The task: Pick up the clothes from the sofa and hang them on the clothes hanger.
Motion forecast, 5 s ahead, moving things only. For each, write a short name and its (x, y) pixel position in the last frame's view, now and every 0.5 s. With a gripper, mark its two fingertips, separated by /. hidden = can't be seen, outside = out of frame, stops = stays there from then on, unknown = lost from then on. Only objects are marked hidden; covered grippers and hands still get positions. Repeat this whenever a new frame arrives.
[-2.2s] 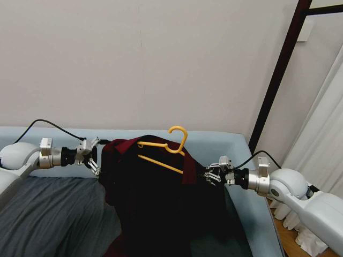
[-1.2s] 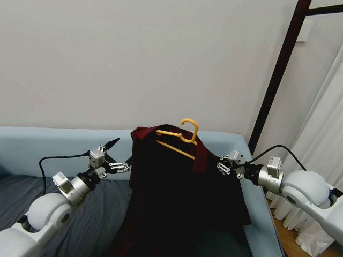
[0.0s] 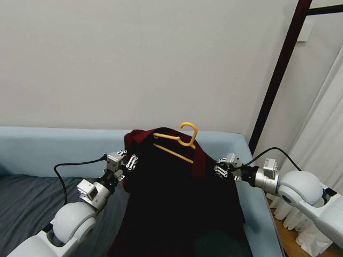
dark red shirt: (179, 197) (180, 198) (178, 197) (180, 194) (192, 186) (220, 172) (255, 149) (290, 136) (294, 136) (291, 122) (295, 114)
yellow clothes hanger: (180, 148) (179, 150) (178, 150) (184, 143) (199, 134) (233, 117) (277, 99) (331, 87) (330, 82) (323, 68) (320, 55)
robot's left gripper: (137, 143)/(141, 145) (149, 139)/(149, 139) (171, 152)/(171, 152) (166, 156)/(166, 156) (149, 149)/(160, 156) (134, 140)/(155, 148) (129, 138)/(151, 145) (126, 141)/(148, 147) (129, 141)/(150, 146) (121, 141)/(143, 147) (123, 142)/(145, 148)
robot's right gripper: (204, 162)/(203, 162) (203, 164)/(202, 164) (201, 165)/(201, 165) (205, 158)/(205, 158) (216, 151)/(216, 152) (257, 137)/(256, 137) (288, 116)/(288, 117) outside outside (332, 88)/(331, 89) (336, 75)/(336, 75)

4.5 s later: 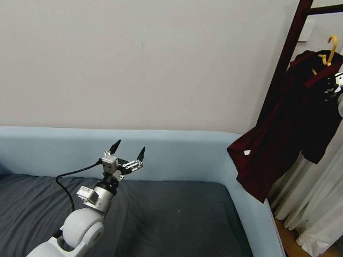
dark red shirt: (291, 122) (295, 114) (298, 95) (303, 85) (301, 88) (298, 91) (295, 93) (293, 94) (292, 93) (290, 92) (289, 93)
yellow clothes hanger: (323, 68) (320, 55) (322, 37) (323, 28) (323, 31) (323, 33) (320, 32) (318, 31) (317, 31) (316, 30) (314, 32)
robot's right gripper: (332, 88)/(331, 89) (336, 75)/(336, 75) (342, 50)/(341, 50) (335, 45)/(334, 45) (326, 53)/(326, 53) (330, 53)/(330, 53) (323, 54)/(322, 54) (314, 53)/(313, 53) (310, 55)/(310, 55) (315, 57)/(314, 56) (311, 60)/(311, 60)

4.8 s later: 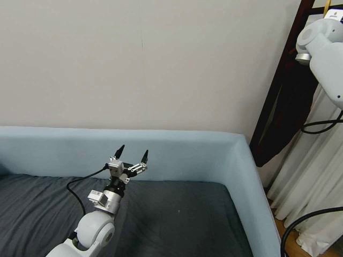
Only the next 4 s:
dark red shirt: (289, 91) (287, 96) (285, 101) stops
yellow clothes hanger: (315, 30) (313, 36) (311, 42) stops
robot's left gripper: (125, 146)/(146, 150) (125, 147)/(146, 151) (126, 148)/(147, 152) (126, 150)/(147, 154) (121, 160)/(143, 163) (112, 179)/(134, 177) (112, 199)/(136, 196) (107, 206)/(131, 203) (107, 206)/(131, 202)
robot's right gripper: (313, 56)/(312, 56) (309, 62)/(307, 62) (307, 64)/(290, 64) (299, 68)/(268, 74) (235, 118)/(215, 123) (239, 165)/(219, 167) (262, 186)/(237, 188) stops

